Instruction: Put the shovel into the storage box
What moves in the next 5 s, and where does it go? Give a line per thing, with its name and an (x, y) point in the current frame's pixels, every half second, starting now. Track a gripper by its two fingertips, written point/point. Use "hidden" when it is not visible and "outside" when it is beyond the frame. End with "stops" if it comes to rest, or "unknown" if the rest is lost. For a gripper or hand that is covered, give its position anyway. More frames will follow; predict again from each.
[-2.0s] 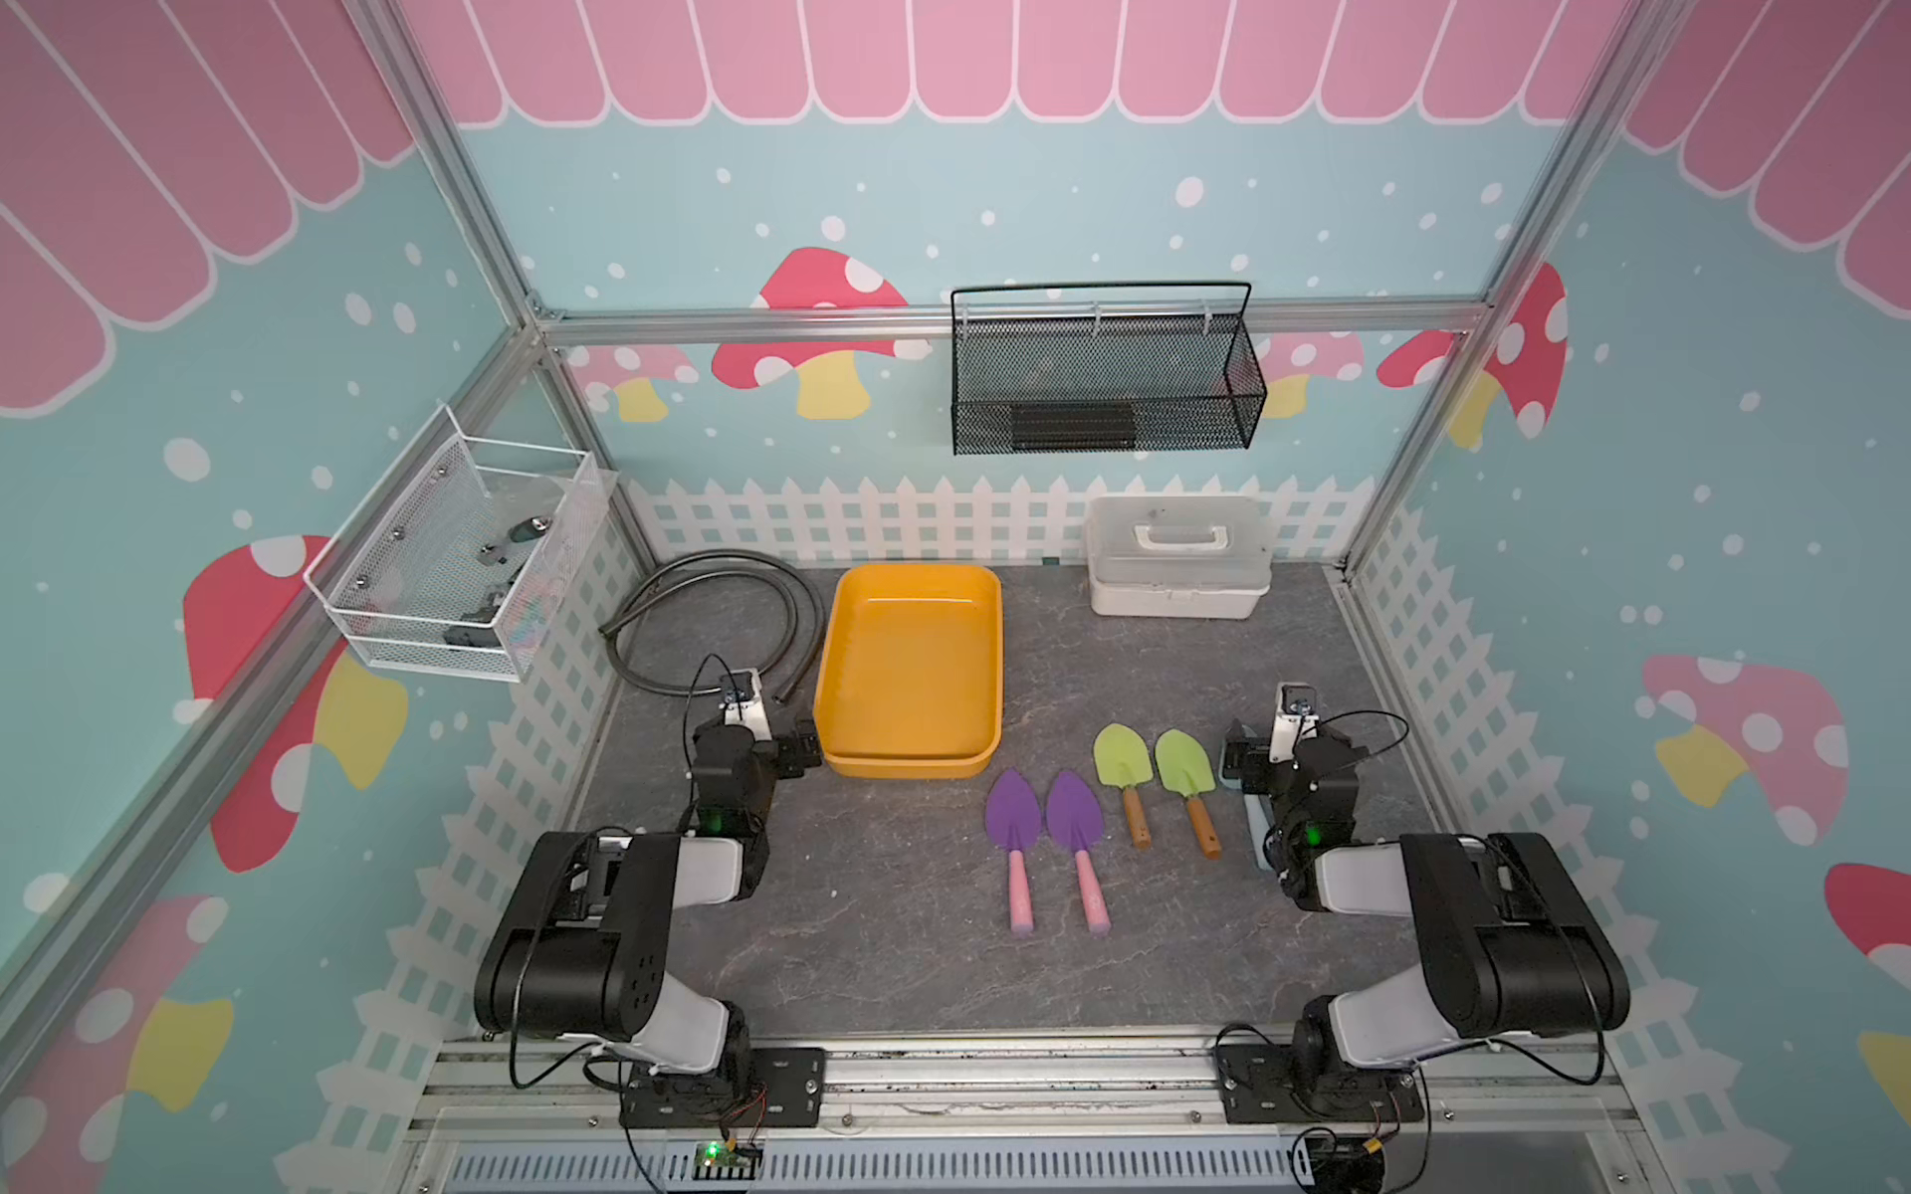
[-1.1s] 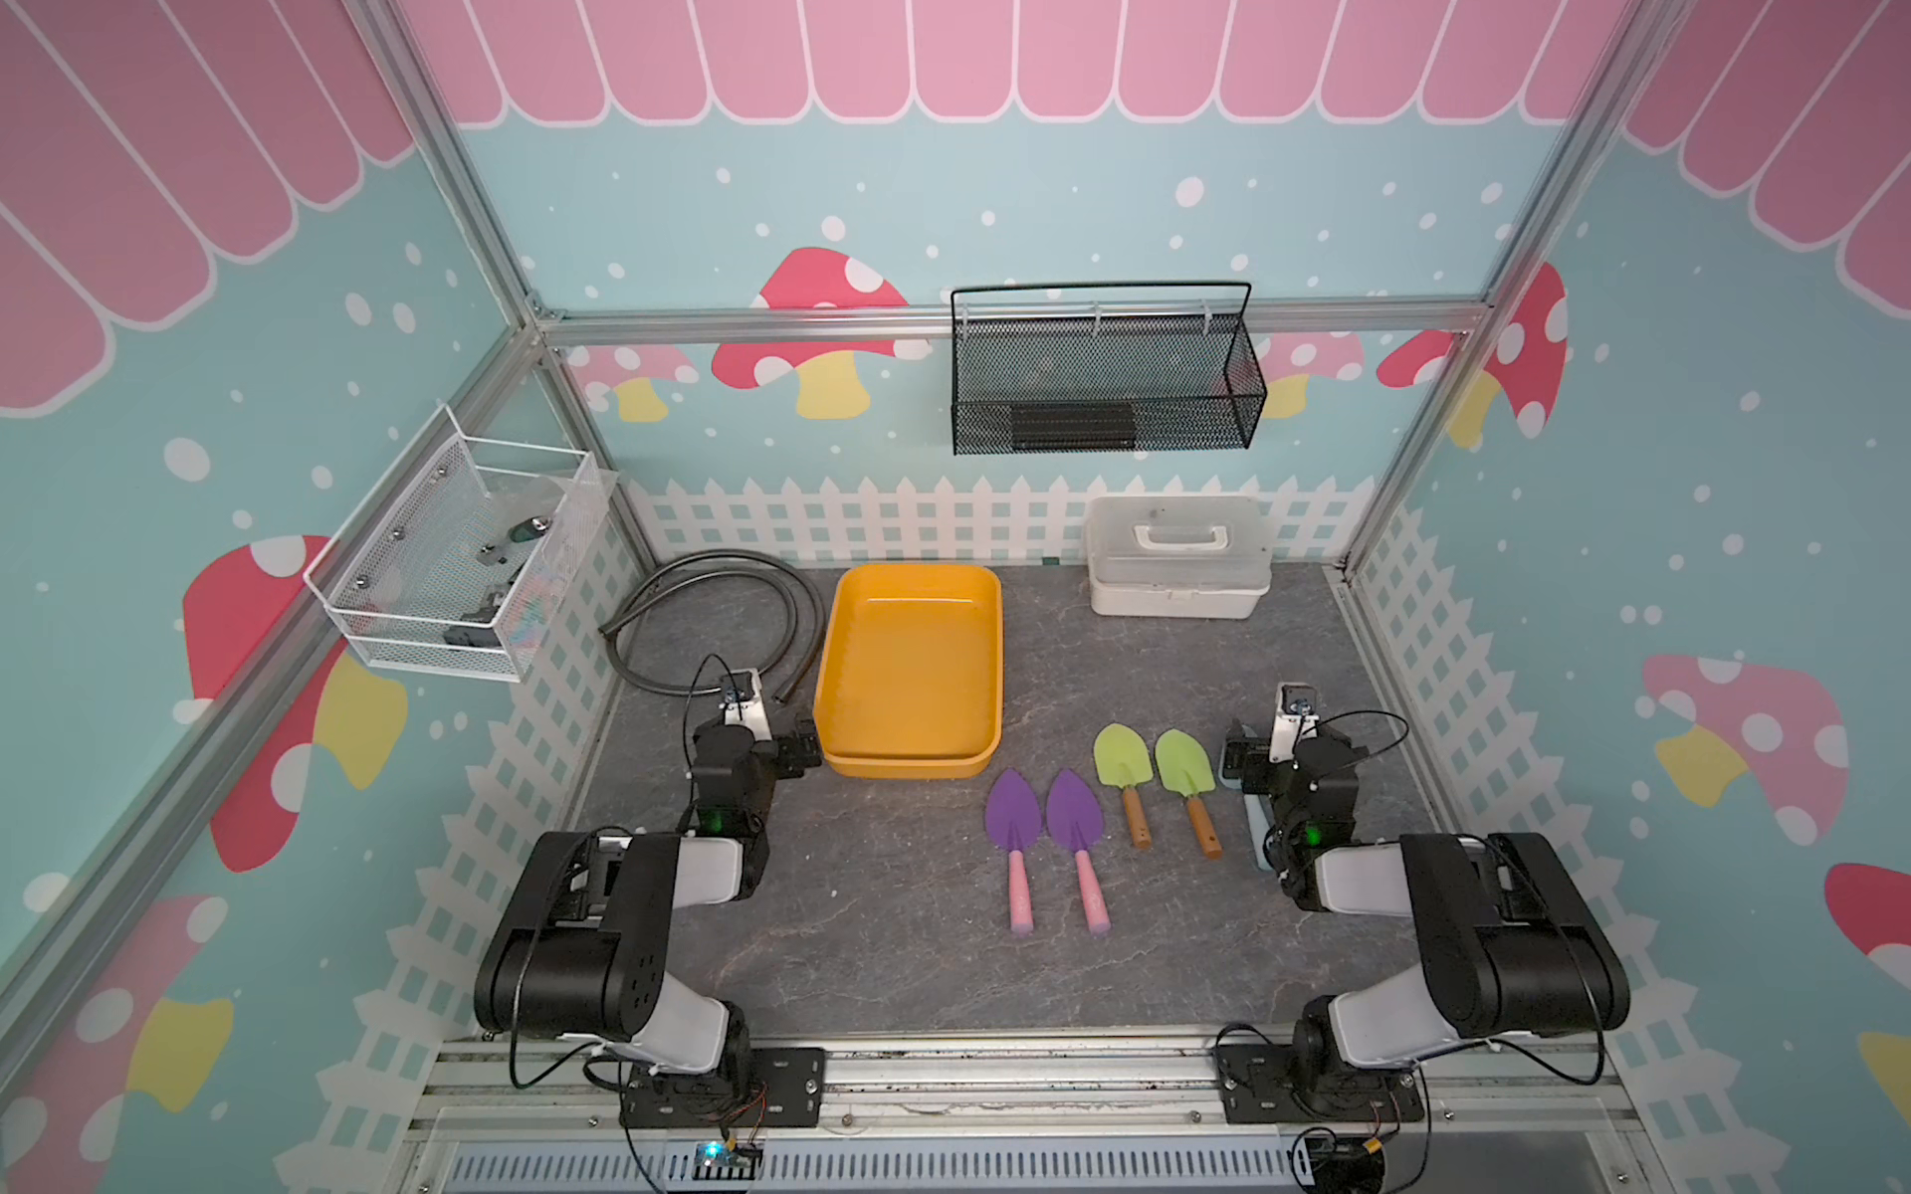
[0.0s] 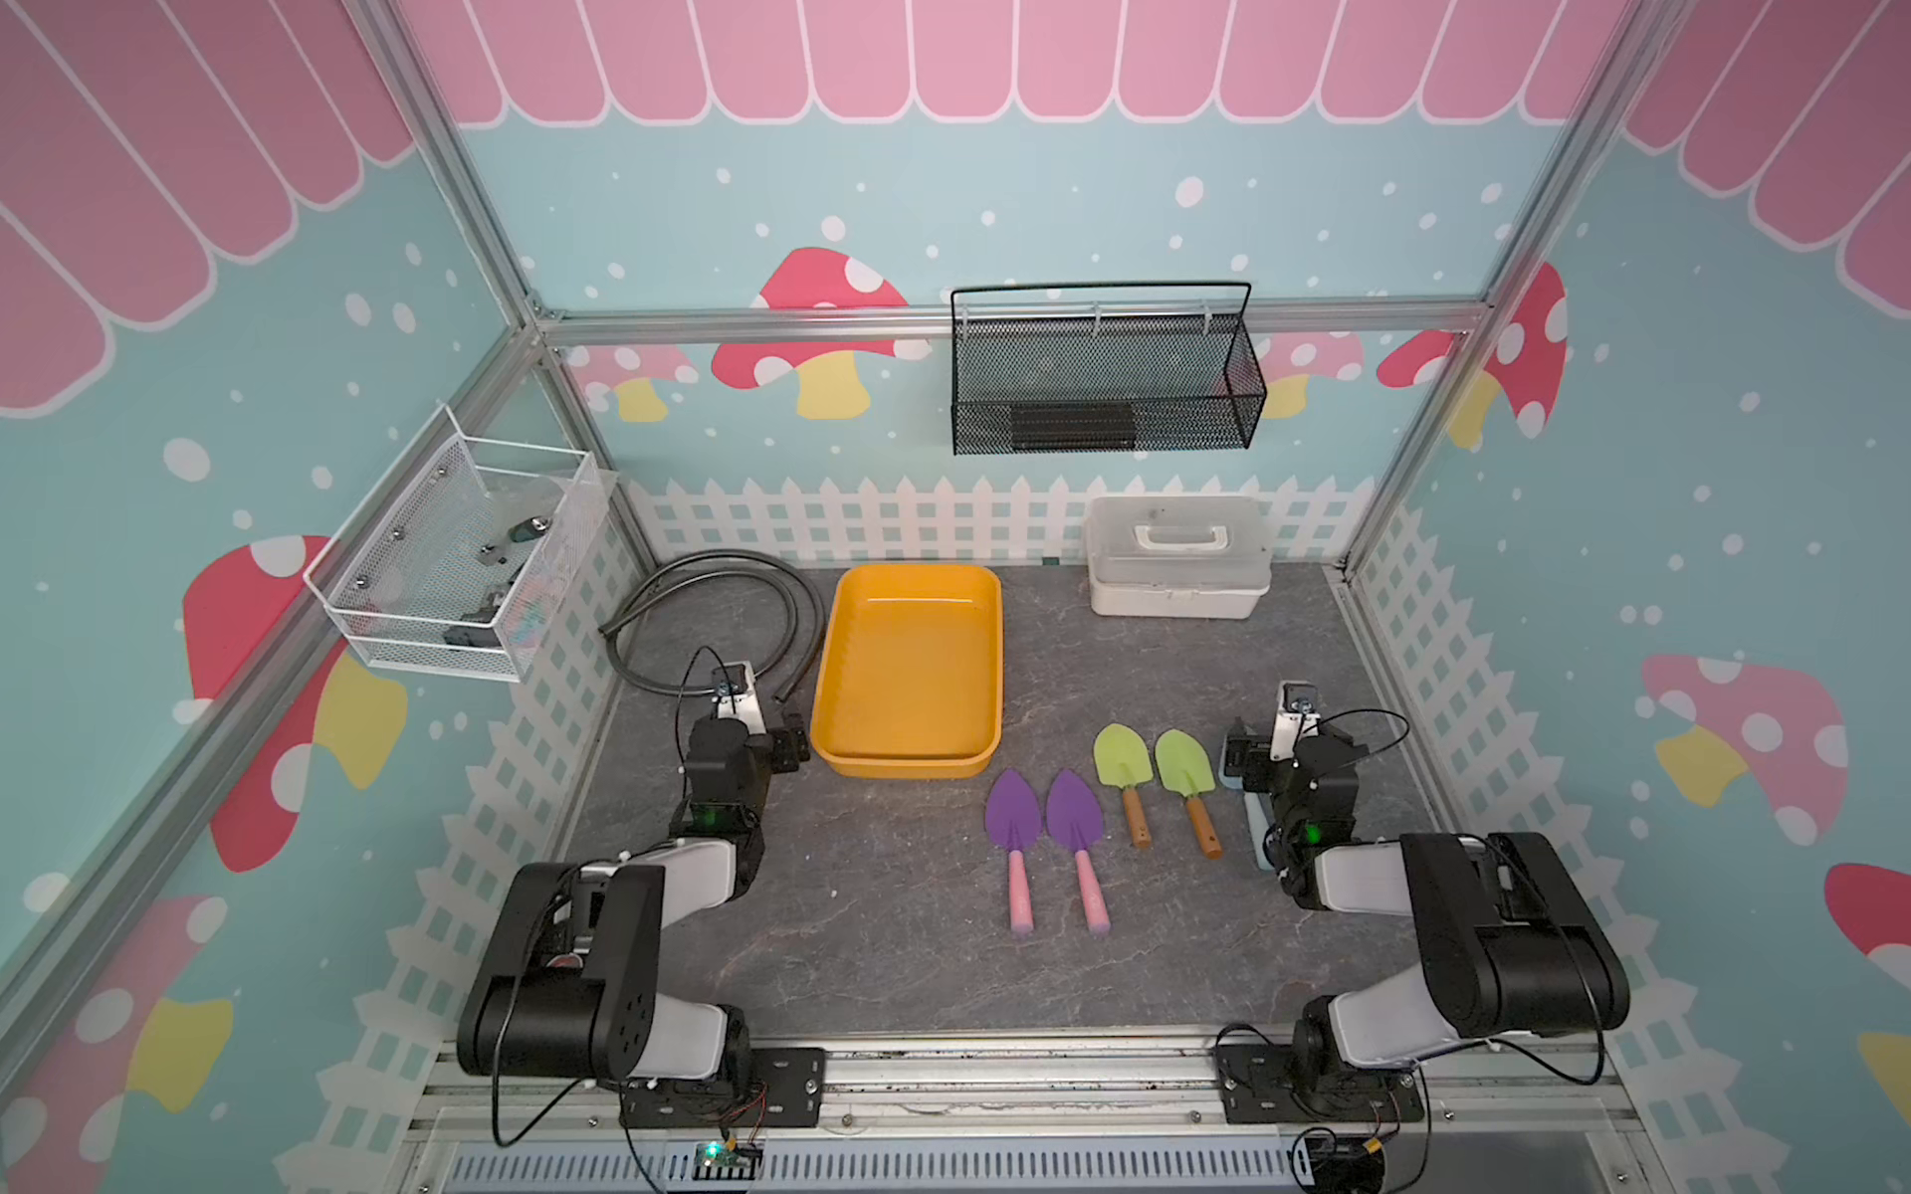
robot's left gripper: (736, 706)/(796, 700) (719, 655)/(787, 644) (729, 637)/(800, 621) (757, 700)/(806, 686) (752, 724)/(827, 703) stops
robot's right gripper: (1240, 721)/(1315, 724) (1264, 682)/(1342, 689) (1296, 600)/(1382, 612) (1211, 717)/(1269, 721) (1112, 781)/(1176, 763) (1030, 856)/(1080, 822) (1006, 895)/(1053, 858) (989, 881)/(1036, 860) (996, 897)/(1042, 881) (1002, 911)/(1035, 899) (1008, 912)/(1025, 906)

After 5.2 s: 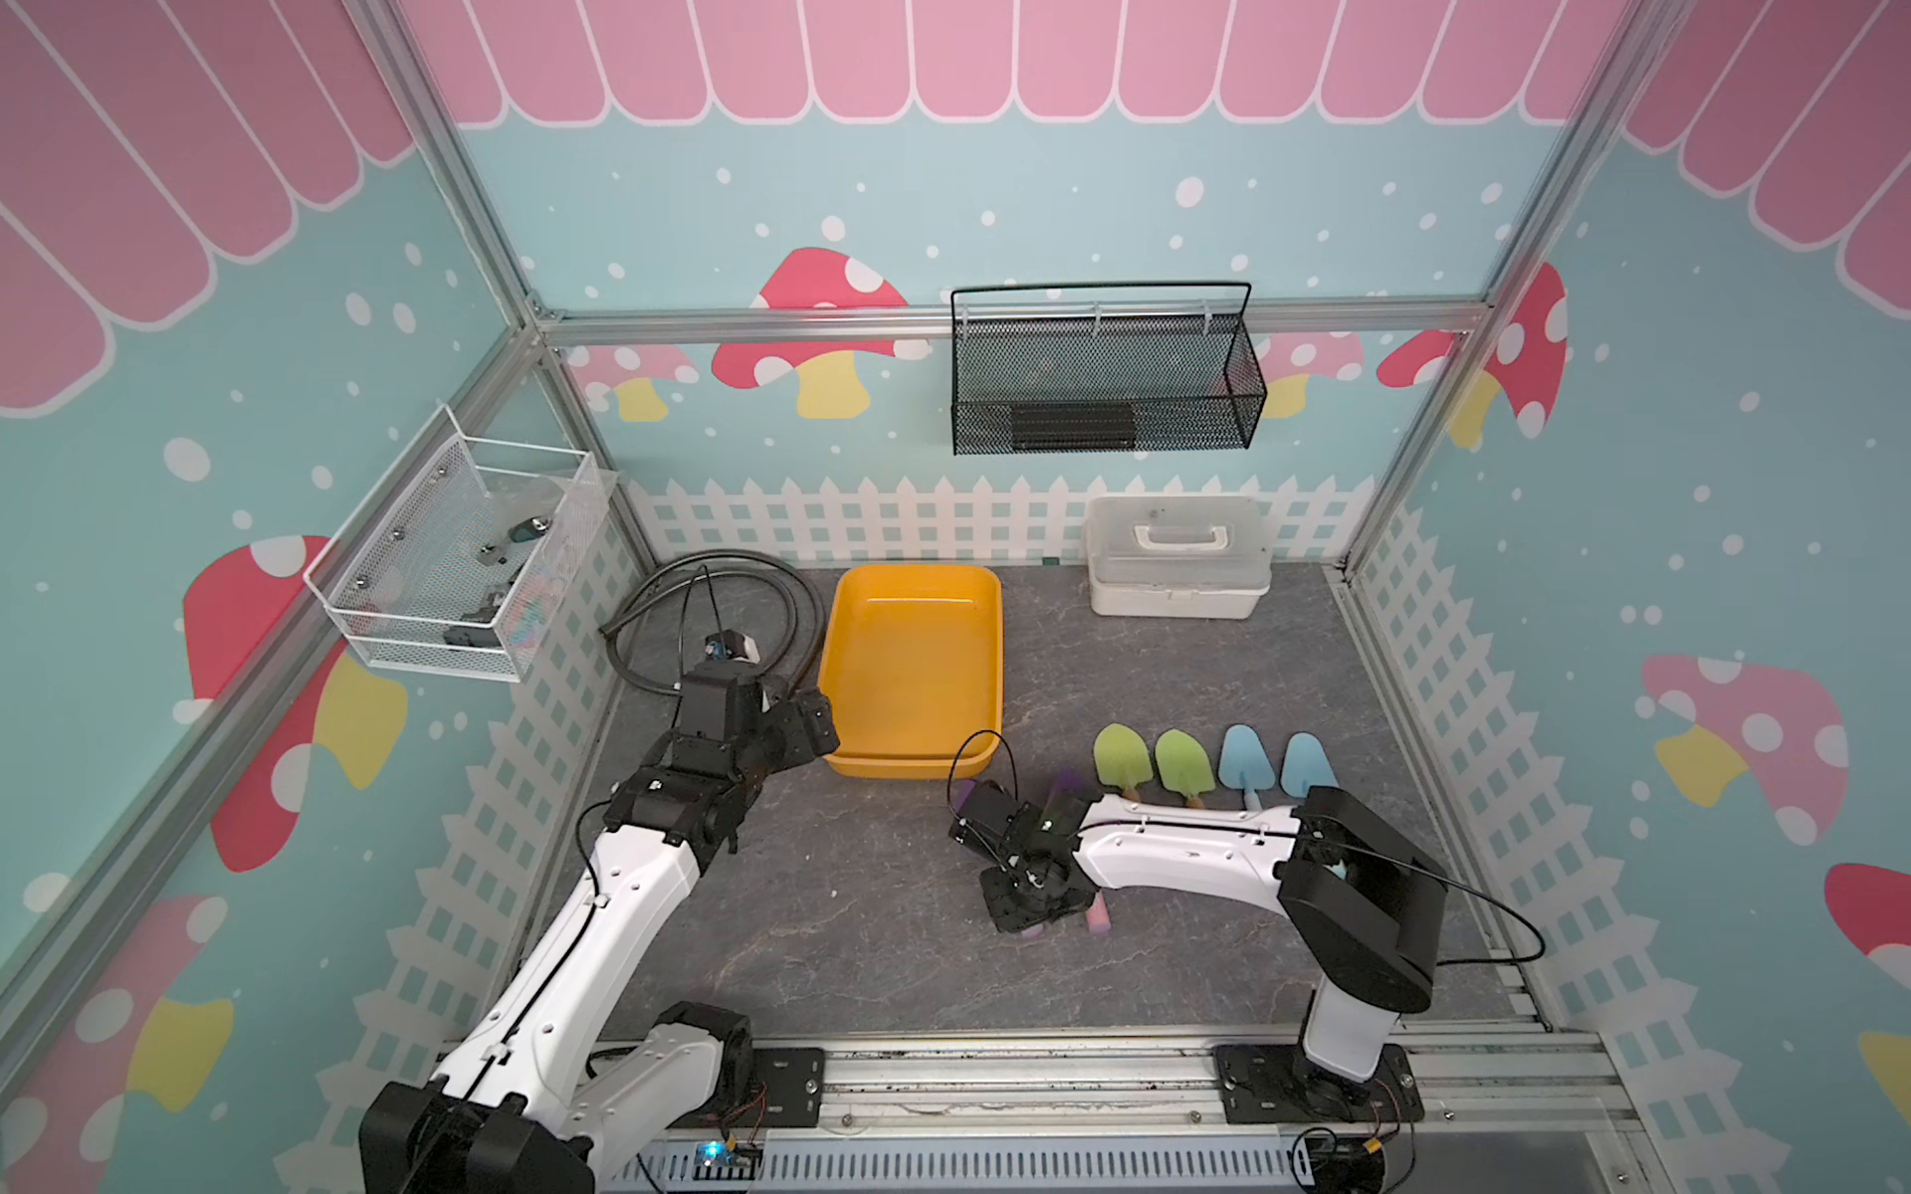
purple shovel with pink handle: (1000, 842) (1000, 824) (973, 779) (956, 758) (947, 746) (947, 743) (949, 726) (950, 677) (948, 663) (955, 684) (964, 684)
robot's left gripper: (752, 726)/(826, 704) (762, 727)/(835, 706) (846, 724)/(899, 711) (887, 709)/(916, 699) (906, 705)/(909, 704) (913, 707)/(919, 705) (919, 700)/(921, 700) (916, 644)/(918, 644) (936, 623)/(937, 622) (941, 624)/(942, 624) (953, 648)/(954, 648)
robot's right gripper: (1010, 912)/(1026, 906) (1020, 901)/(1037, 894) (999, 855)/(1016, 849) (987, 837)/(1003, 830) (970, 821)/(987, 813) (969, 816)/(986, 808) (960, 818)/(993, 802) (968, 802)/(1018, 778) (1075, 787)/(1134, 768) (1092, 799)/(1150, 781) (1093, 799)/(1152, 781)

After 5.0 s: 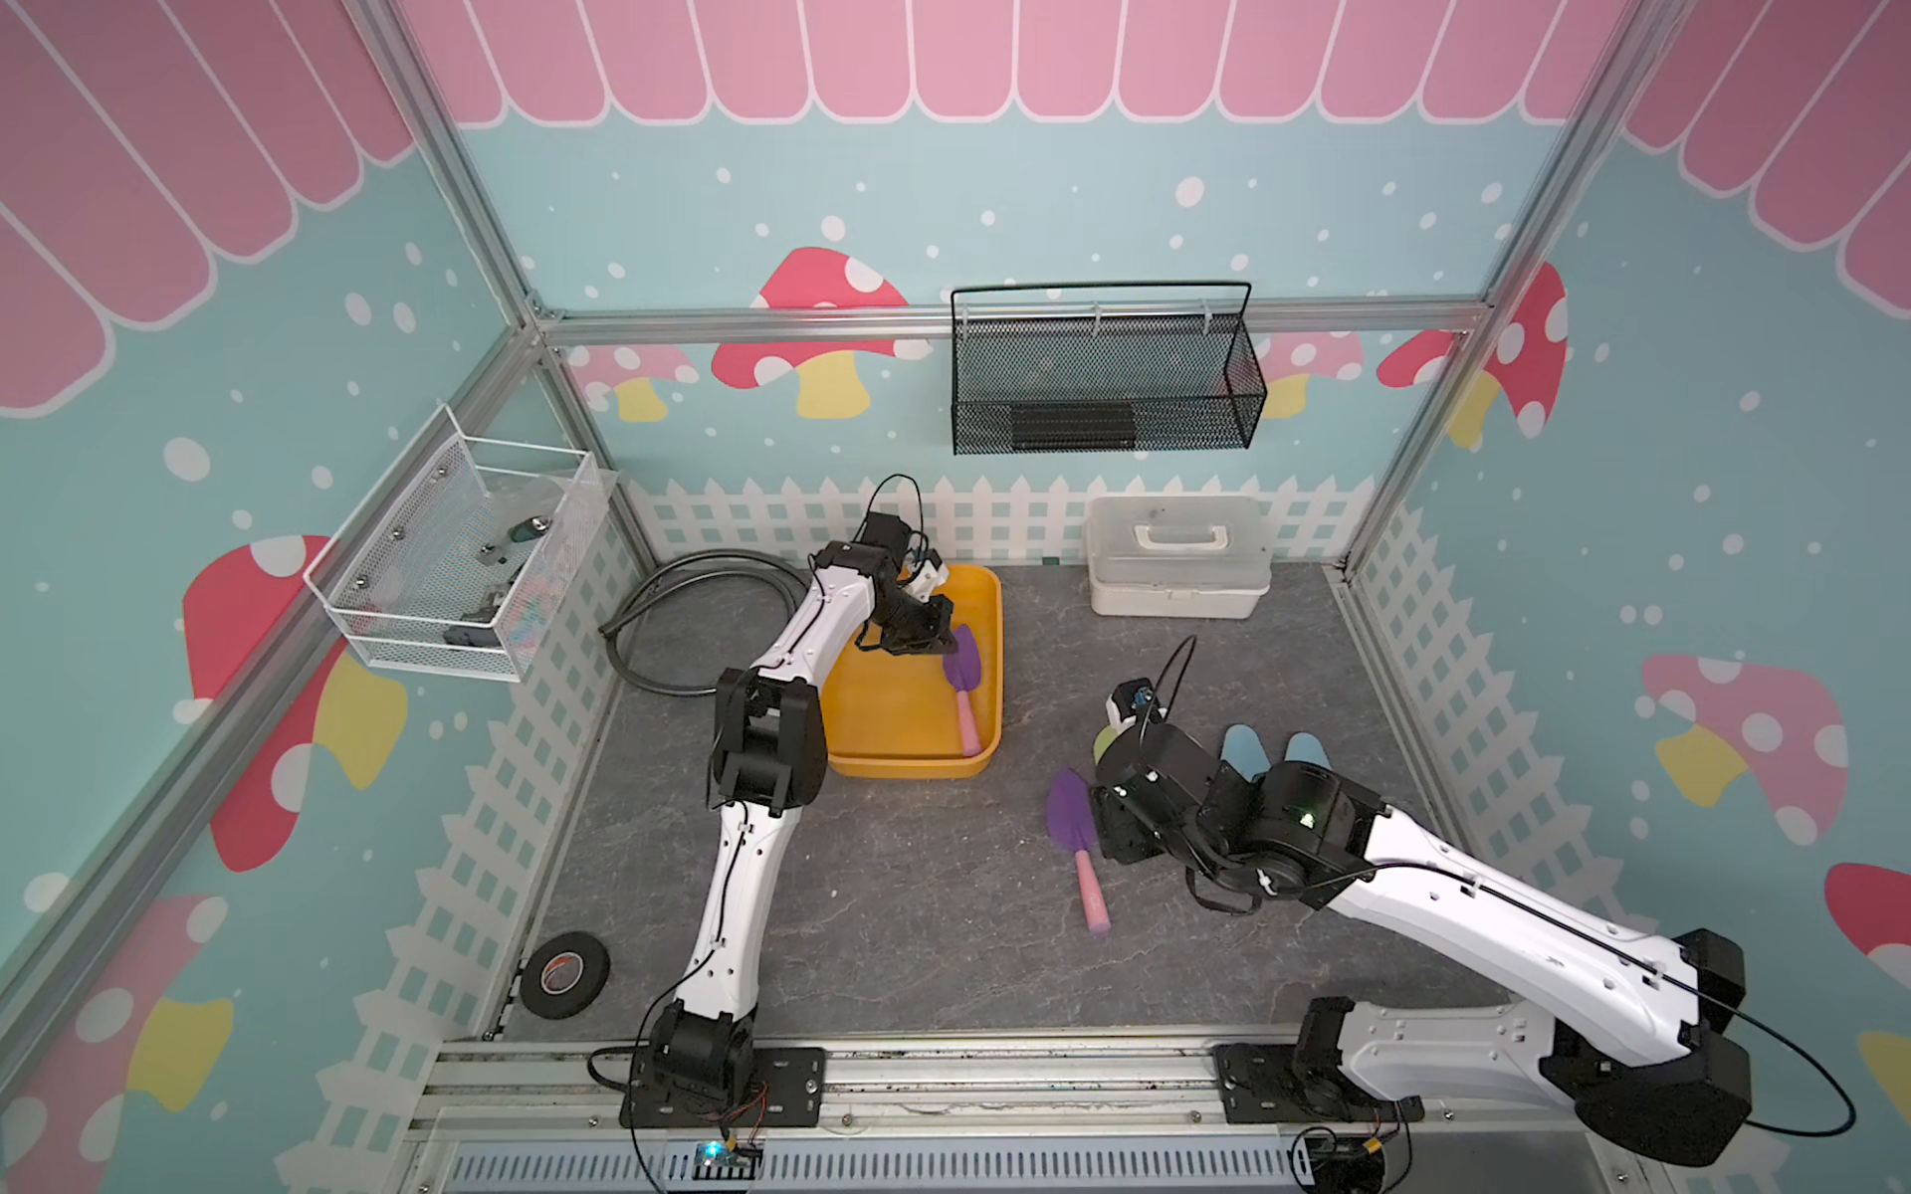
purple shovel with pink handle: (1078, 842) (1078, 842) (1078, 842) (1078, 842) (1078, 842) (1078, 842) (1078, 842) (1076, 843) (1070, 849) (1074, 824) (1075, 773)
robot's left gripper: (953, 648)/(954, 648) (960, 657)/(961, 657) (948, 661)/(966, 659) (934, 658)/(956, 658) (910, 600)/(949, 603) (885, 697)/(940, 699) (883, 710)/(938, 711) (880, 715)/(935, 716) (880, 715)/(935, 716) (883, 715)/(938, 715) (939, 720)/(991, 717)
robot's right gripper: (1093, 799)/(1152, 781) (1094, 804)/(1152, 787) (1098, 807)/(1157, 791) (1095, 811)/(1153, 794) (1095, 822)/(1155, 803) (1087, 862)/(1138, 843) (1074, 893)/(1112, 877) (1071, 901)/(1097, 891) (1075, 904)/(1090, 897) (1089, 888)/(1104, 882) (1095, 834)/(1111, 829)

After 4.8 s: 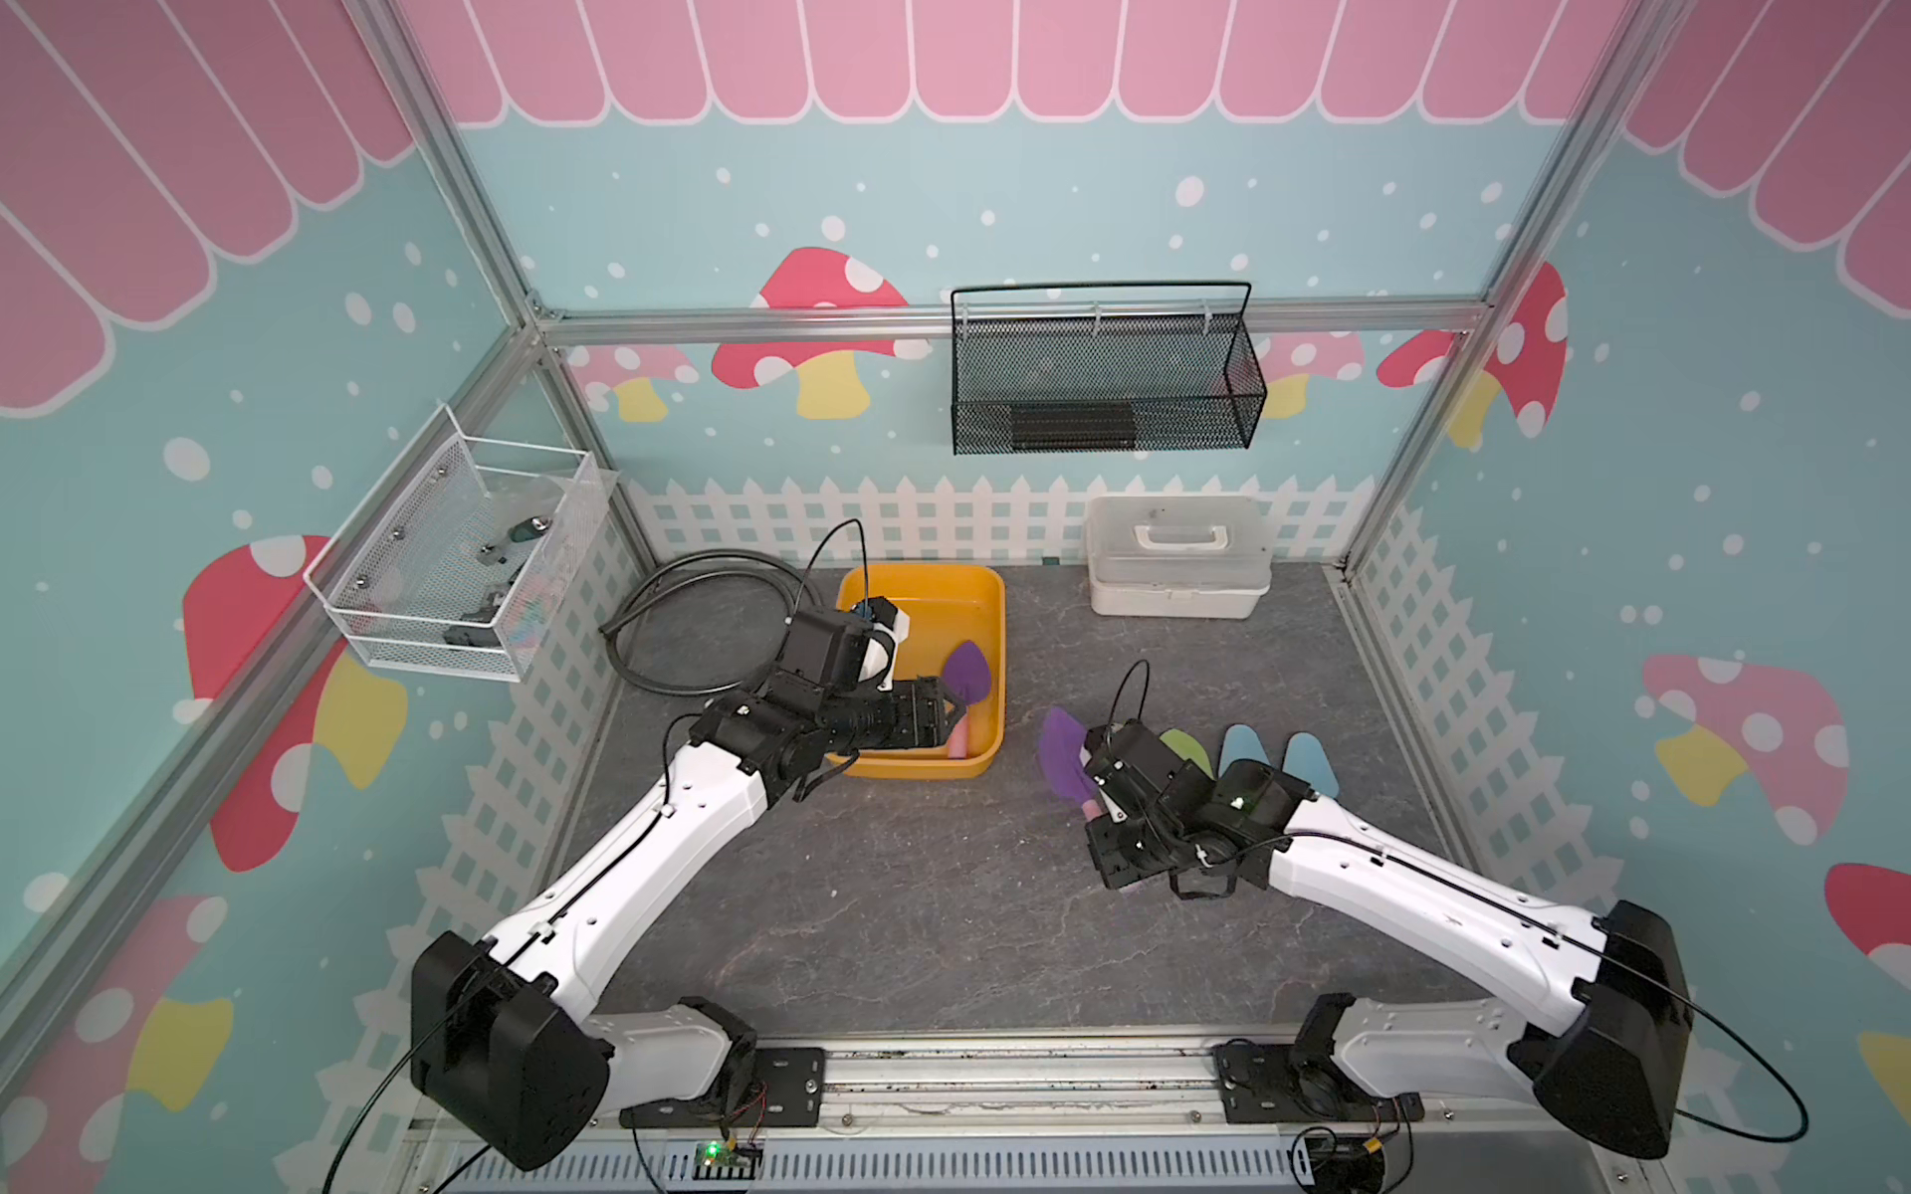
purple shovel with pink handle: (1081, 785) (1066, 755) (1052, 742) (1045, 737) (1040, 734) (1015, 734) (939, 646) (922, 656) (914, 671) (914, 682) (917, 690)
robot's left gripper: (910, 710)/(963, 708) (971, 720)/(1013, 719) (1002, 706)/(1034, 702) (1023, 709)/(1028, 708) (1028, 706)/(1029, 705) (992, 699)/(993, 698) (934, 598)/(936, 598) (908, 619)/(910, 619) (902, 645)/(903, 645) (909, 660)/(910, 660) (904, 671)/(915, 670)
robot's right gripper: (1096, 850)/(1112, 845) (1082, 821)/(1098, 815) (1069, 805)/(1085, 799) (1059, 802)/(1074, 796) (1056, 804)/(1078, 795) (1060, 790)/(1101, 775) (1111, 806)/(1157, 790) (1129, 821)/(1175, 807) stops

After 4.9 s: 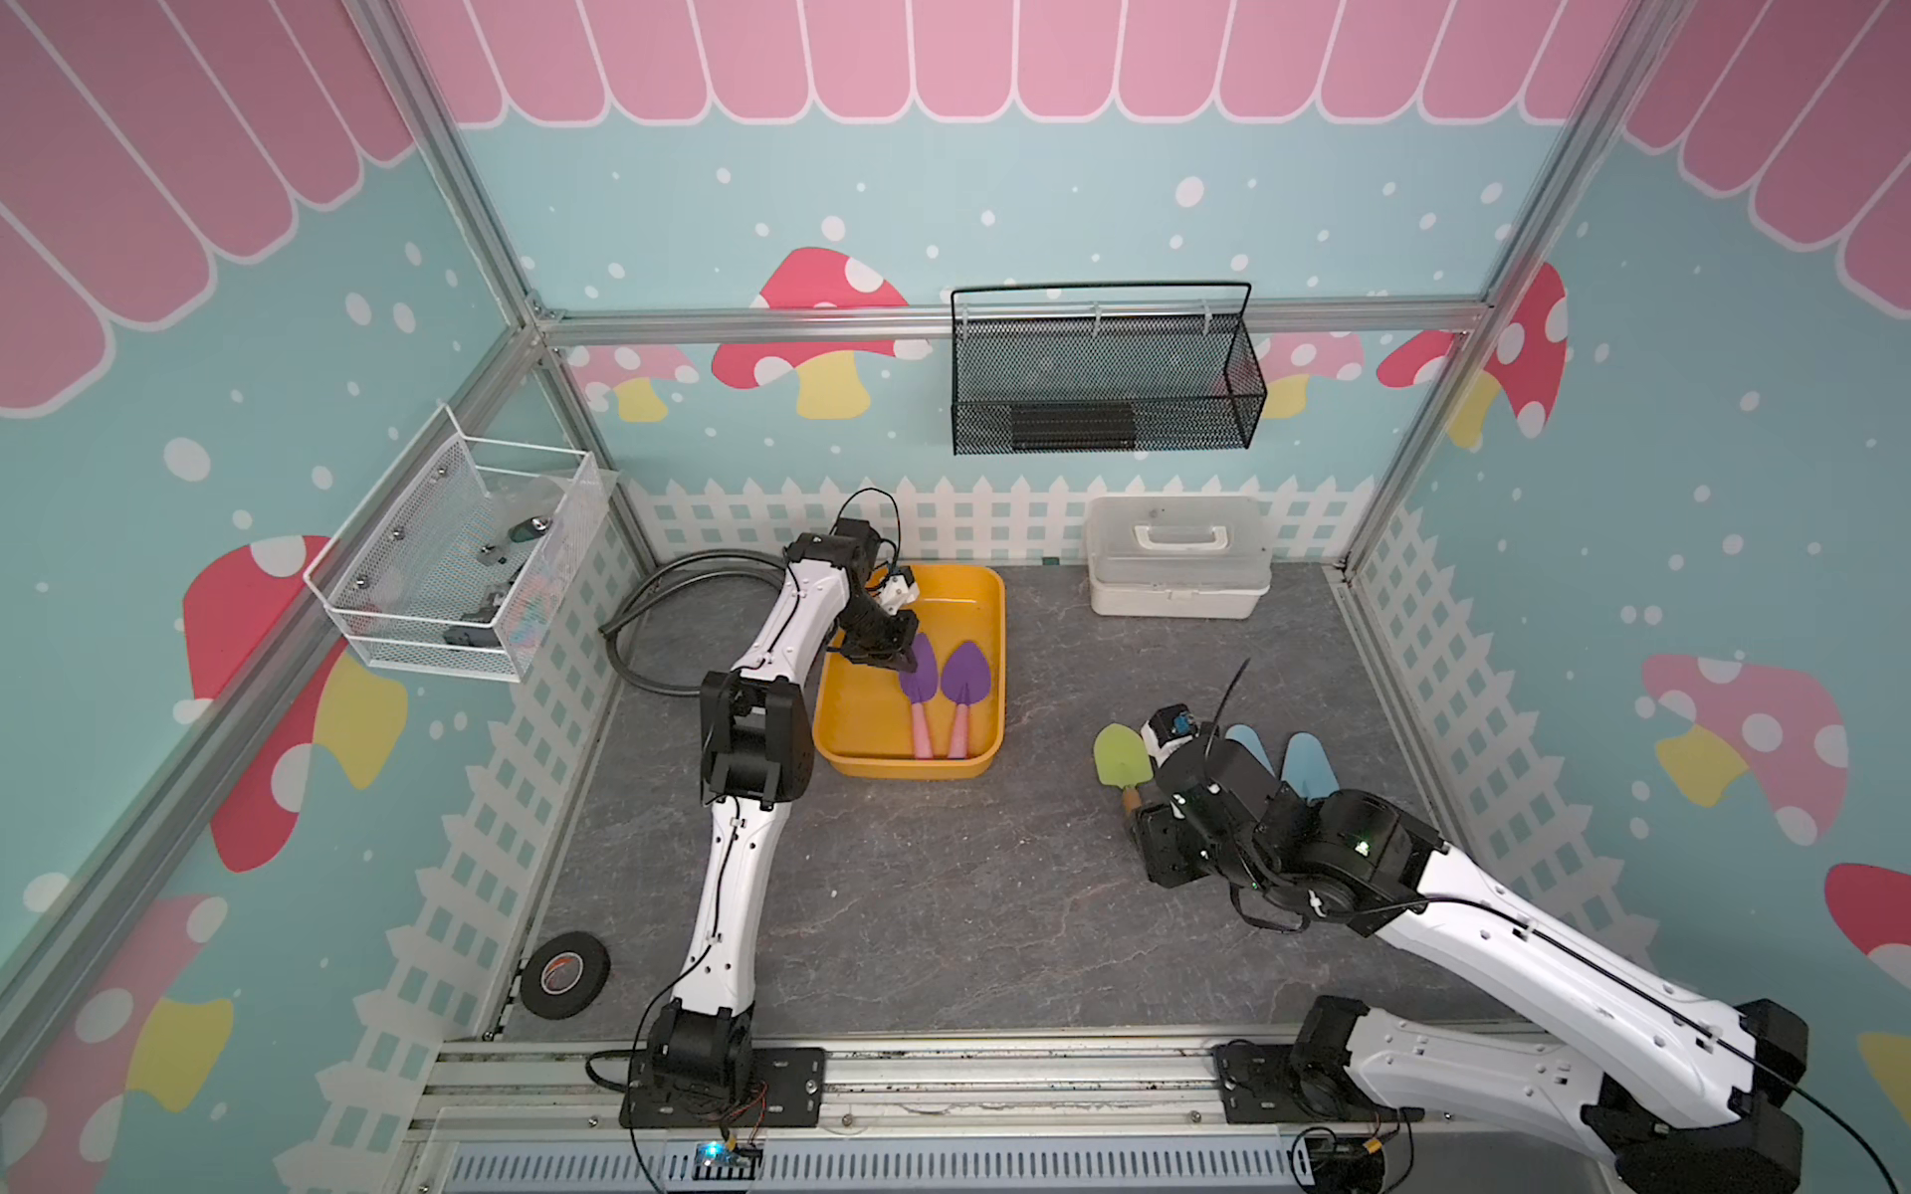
green shovel with wooden handle: (1126, 776) (1126, 776) (1126, 776) (1126, 776) (1126, 776) (1125, 777) (1120, 777) (1126, 758) (1132, 743) (1102, 728) (1091, 716)
robot's left gripper: (909, 669)/(913, 668) (894, 673)/(913, 673) (878, 638)/(899, 639) (938, 618)/(969, 623) (951, 641)/(996, 636) (953, 676)/(995, 669) (952, 680)/(994, 674) (954, 684)/(997, 676) (1010, 693)/(1043, 687) (1036, 693)/(1066, 684) (1059, 693)/(1071, 688)
robot's right gripper: (1128, 827)/(1173, 813) (1132, 828)/(1178, 815) (1138, 807)/(1190, 795) (1134, 767)/(1183, 757) (1127, 815)/(1168, 805) (1117, 827)/(1153, 819) (1126, 827)/(1140, 824) (1134, 810)/(1148, 807) (1142, 810)/(1158, 806) (1114, 795)/(1129, 790) (1099, 775)/(1115, 771)

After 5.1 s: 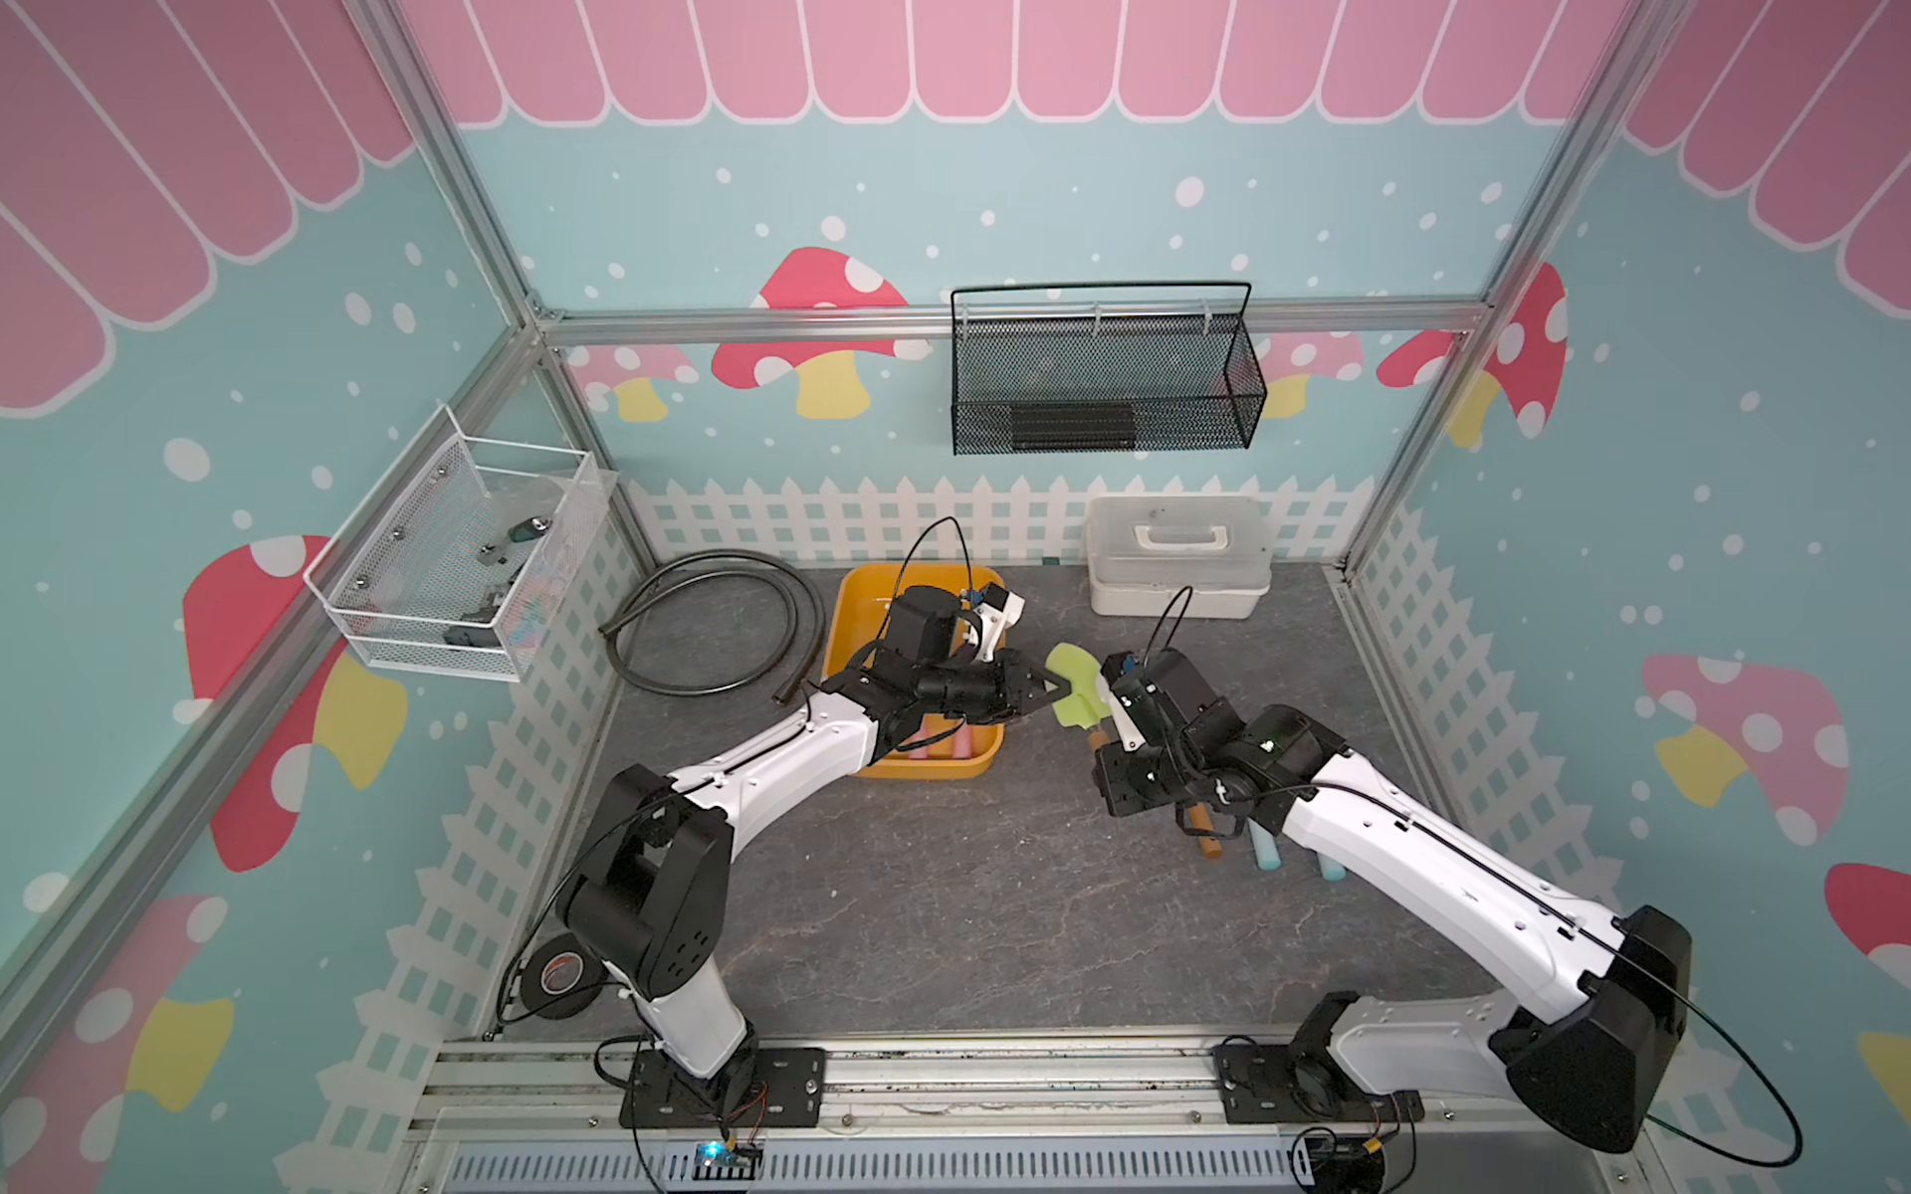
green shovel with wooden handle: (1090, 713) (1090, 707) (1015, 670) (931, 636) (897, 660) (875, 673) (877, 682) stops
robot's left gripper: (1062, 693)/(1070, 690) (1070, 687)/(1071, 687) (1016, 668)/(1017, 668) (920, 606)/(921, 605) (881, 626)/(882, 625) (869, 648)/(870, 648) (869, 659)/(870, 659) (864, 665)/(878, 666) (854, 665)/(873, 666) (885, 601)/(915, 600) (974, 614)/(1003, 607)
robot's right gripper: (1098, 775)/(1114, 771) (1090, 773)/(1117, 766) (1096, 764)/(1135, 753) (1122, 776)/(1163, 763) (1133, 797)/(1173, 785) (1130, 801)/(1170, 789) (1132, 803)/(1172, 791) (1135, 803)/(1175, 792) (1138, 804)/(1178, 792) (1171, 781)/(1223, 776) (1171, 804)/(1217, 802)

